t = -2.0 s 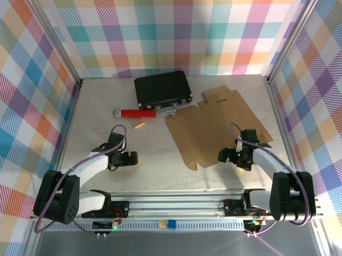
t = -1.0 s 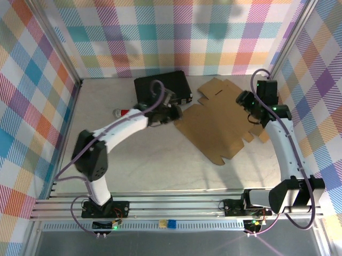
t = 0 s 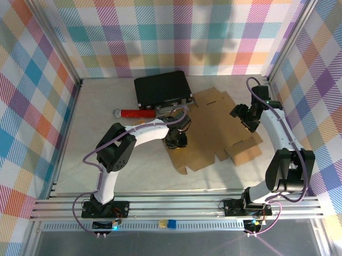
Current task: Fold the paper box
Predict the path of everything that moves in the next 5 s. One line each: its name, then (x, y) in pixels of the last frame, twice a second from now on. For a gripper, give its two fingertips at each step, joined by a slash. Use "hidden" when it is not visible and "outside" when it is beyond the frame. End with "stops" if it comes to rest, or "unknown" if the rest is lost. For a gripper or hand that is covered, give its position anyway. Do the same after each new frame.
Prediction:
brown cardboard box: (209, 130) (197, 136) (197, 137) (196, 136) (195, 135) (197, 129) (198, 121) (195, 119) (193, 119) stops
red microphone: (135, 114) (131, 119) stops
robot's left gripper: (179, 147)/(182, 146) (164, 136)/(167, 136) (192, 146)/(196, 146) (192, 149)/(195, 149) (191, 146)/(196, 146) (191, 129)/(199, 128) (203, 126)/(217, 136) (220, 124)/(234, 144) (222, 116)/(233, 130) (224, 119)/(226, 123) (224, 120)/(224, 120)
robot's right gripper: (234, 116)/(246, 126) (243, 128)/(254, 139) (238, 142)/(245, 154) (234, 156)/(239, 166) (235, 154)/(235, 154) (238, 143)/(238, 143) (239, 121)/(239, 121) (234, 114)/(234, 114) (233, 114)/(233, 114) (232, 114)/(232, 114) (230, 103)/(234, 116)

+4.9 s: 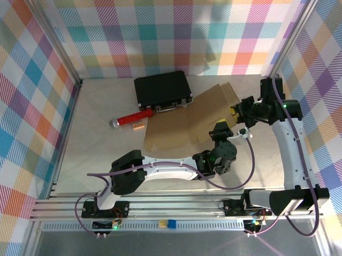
brown cardboard box: (192, 119) (189, 117) (187, 117) (185, 118) (199, 109) (223, 96) (227, 102) (215, 120) (208, 131) stops
robot's left gripper: (223, 119)/(224, 120) (218, 110)/(219, 111) (201, 109)/(201, 110) (201, 111)/(201, 111) (197, 105)/(204, 112) (160, 77)/(177, 82) (117, 76)/(133, 75) (130, 93)/(141, 89) (167, 101)/(172, 93) (177, 105)/(180, 96) (179, 111)/(183, 100)
robot's right gripper: (231, 112)/(232, 115) (245, 70)/(252, 87) (234, 83)/(238, 101) (231, 100)/(232, 113) (230, 97)/(230, 97) (254, 63)/(254, 63) (200, 77)/(200, 77) (194, 97)/(194, 97) (199, 94)/(199, 94) stops

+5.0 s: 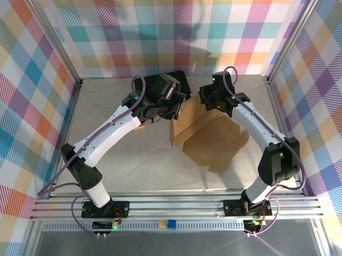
brown cardboard box: (207, 132) (204, 130) (203, 132) (197, 135) (183, 137) (181, 134) (182, 134) (187, 130) (189, 128) (191, 127) (192, 126)
robot's left gripper: (179, 111)/(183, 100) (183, 113)/(188, 102) (183, 107)/(185, 103) (177, 106)/(177, 106) (160, 103)/(160, 103) (160, 100)/(160, 100) (160, 101)/(160, 101) (152, 106)/(160, 96) (135, 134)/(141, 130) (144, 135)/(146, 133) (147, 129)/(149, 126)
robot's right gripper: (199, 95)/(199, 95) (199, 96)/(199, 96) (198, 96)/(198, 96) (198, 92)/(201, 105) (198, 96)/(198, 109) (189, 97)/(189, 102) (189, 97)/(188, 99) (191, 97)/(191, 97) (195, 98)/(195, 98) (199, 91)/(199, 91) (202, 93)/(202, 93)

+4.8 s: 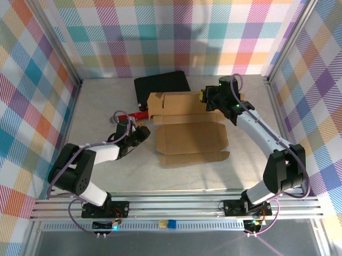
robot's left gripper: (146, 133)/(149, 131) (151, 126)/(152, 123) (159, 123)/(160, 119) (158, 124)/(162, 120) (150, 132)/(157, 129) (141, 128)/(149, 124) (140, 115)/(151, 114) (136, 109)/(144, 107) (143, 118)/(148, 117) (146, 119)/(152, 118) (154, 124)/(161, 123)
robot's right gripper: (201, 93)/(201, 93) (202, 92)/(202, 92) (203, 90)/(203, 90) (203, 91)/(203, 91) (200, 92)/(200, 92) (198, 95)/(198, 95) (197, 96)/(197, 96) (195, 101)/(195, 101) (195, 97)/(195, 97) (194, 96)/(194, 96) (194, 94)/(194, 94)

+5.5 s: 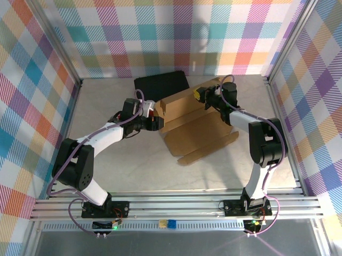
brown cardboard box: (196, 121) (195, 121) (197, 121) (198, 121) (198, 123) (196, 125) (196, 126) stops
robot's left gripper: (156, 122)/(164, 123) (143, 121)/(151, 124) (152, 118)/(158, 123) (160, 115)/(165, 119) (160, 115)/(166, 119) (160, 114)/(166, 118) (161, 116)/(168, 119) (157, 117)/(167, 120) (154, 116)/(165, 121) (153, 115)/(164, 118) (155, 113)/(166, 116)
robot's right gripper: (194, 91)/(194, 91) (195, 91)/(195, 91) (194, 92)/(194, 92) (196, 91)/(196, 91) (194, 93)/(194, 93) (194, 94)/(194, 94) (196, 98)/(196, 98) stops

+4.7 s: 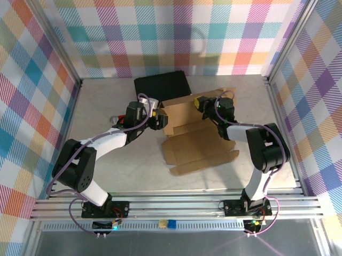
brown cardboard box: (198, 130) (196, 126) (199, 128) (201, 130) (203, 131) (205, 131) (206, 130) (205, 129) (205, 127) (204, 125) (203, 124)
robot's left gripper: (155, 114)/(166, 117) (155, 113)/(166, 116) (155, 117)/(165, 120) (158, 121)/(167, 123) (163, 124)/(171, 125) (167, 125)/(177, 128) (169, 126)/(179, 132) (167, 126)/(176, 131) (168, 124)/(174, 126) (170, 120)/(176, 122) (170, 116)/(172, 117)

